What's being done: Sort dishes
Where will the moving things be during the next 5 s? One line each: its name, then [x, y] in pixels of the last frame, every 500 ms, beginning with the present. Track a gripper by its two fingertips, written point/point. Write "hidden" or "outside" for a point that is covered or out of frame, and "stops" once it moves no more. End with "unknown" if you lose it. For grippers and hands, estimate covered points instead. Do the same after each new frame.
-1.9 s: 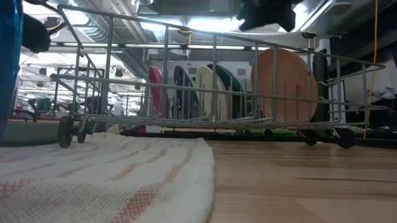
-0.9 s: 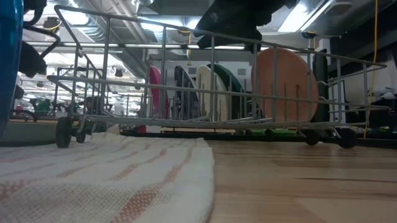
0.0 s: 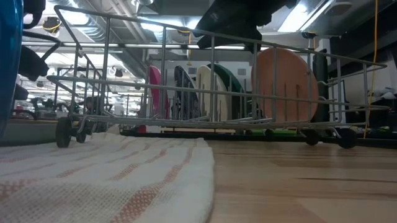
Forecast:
terracotta plate: hidden hidden hidden hidden hidden hidden hidden [10, 87] [20, 40] [61, 8] [94, 0]
light green plate: [25, 133] [22, 115] [24, 111] [23, 120] [22, 127] [22, 124] [22, 124] [24, 133] stops

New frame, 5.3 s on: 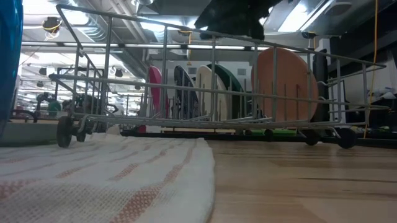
terracotta plate: hidden [174, 0] [185, 9] [185, 20] [184, 31] [184, 34] [183, 38] [181, 49] [180, 51] [179, 55] [179, 62]
robot's left gripper: outside outside outside outside outside outside outside [197, 13]/[197, 13] [196, 19]/[198, 14] [191, 33]/[198, 20] [177, 38]/[182, 24]
robot's right gripper: [196, 21]/[202, 30] [210, 4]/[217, 10] [210, 6]/[218, 12] [211, 7]/[218, 12] [211, 8]/[218, 13] [210, 14]/[218, 19] [202, 22]/[209, 26] [193, 8]/[199, 15] [189, 3]/[195, 11] stops

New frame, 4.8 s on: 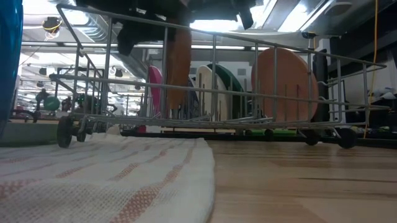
terracotta plate: [179, 59] [180, 67] [180, 68] [172, 73] [172, 73] [176, 73] stops
light green plate: [24, 134] [24, 134] [24, 134] [24, 134] [24, 134] [24, 134] [24, 134] [28, 134] [31, 107] [35, 80] [38, 53]
blue bottle: [1, 65] [1, 65] [1, 65] [1, 65] [1, 65] [1, 65] [4, 67] [11, 71] stops
robot's left gripper: [189, 34]/[195, 19] [167, 27]/[172, 13] outside outside outside outside outside outside outside outside outside
robot's right gripper: [189, 2]/[194, 11] [189, 4]/[195, 12] [181, 6]/[187, 15] [174, 23]/[181, 31] [174, 23]/[181, 30] outside/[171, 7] outside/[172, 8] outside/[172, 1] outside/[172, 1] outside/[173, 1] outside

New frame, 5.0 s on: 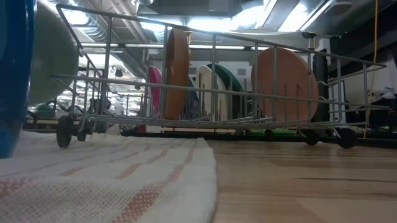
terracotta plate: [177, 73] [177, 73] [177, 73] [177, 73] [177, 73] [177, 73] [177, 73] [177, 73] [172, 73] [167, 73] [164, 73]
light green plate: [38, 53] hidden hidden hidden hidden hidden [229, 22] [231, 38] [229, 54] [228, 64] [229, 69]
robot's left gripper: outside outside outside outside outside outside outside outside [244, 2]/[244, 2] [241, 26]/[241, 26] [238, 30]/[243, 24]

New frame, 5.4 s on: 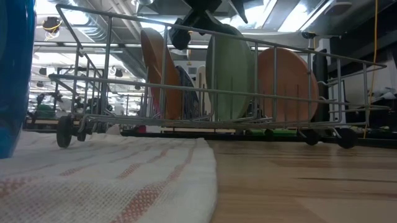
terracotta plate: [162, 74] [162, 74] [162, 74] [162, 74] [162, 74] [162, 74] [162, 74] [162, 74] [161, 74] [154, 74] [152, 74]
light green plate: [230, 73] [219, 67] [210, 63] [208, 64] [207, 64] [207, 64] [207, 64] [212, 56] [220, 50] [219, 65] [217, 73]
wire dish rack: [212, 87] [212, 87] [212, 87] [212, 87] [212, 87] [212, 87] [212, 87] [212, 87] [211, 87] [203, 87] [202, 87]
robot's left gripper: [236, 31]/[246, 20] outside outside outside [185, 3]/outside [186, 8]/outside [193, 18]/[203, 4] [212, 8]/[213, 6] [218, 6]/[219, 5] [212, 20]/[213, 20] [215, 42]/[216, 41]

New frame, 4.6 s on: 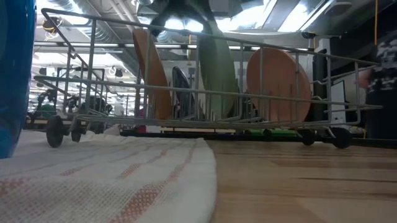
light green plate: [218, 69] [216, 74] [215, 76] [216, 75] [218, 75] [216, 75] [214, 76] stops
robot's left gripper: [214, 28]/[214, 27] [215, 41]/[216, 40] [217, 42]/[218, 41] [221, 40]/[223, 39] [223, 36]/[224, 34] [221, 40]/[224, 37] [216, 37]/[229, 23] [205, 20]/[216, 6] outside [122, 5]/outside [98, 37]/[94, 26]
robot's right gripper: outside outside outside outside outside outside outside outside outside outside [347, 11]/[346, 23]

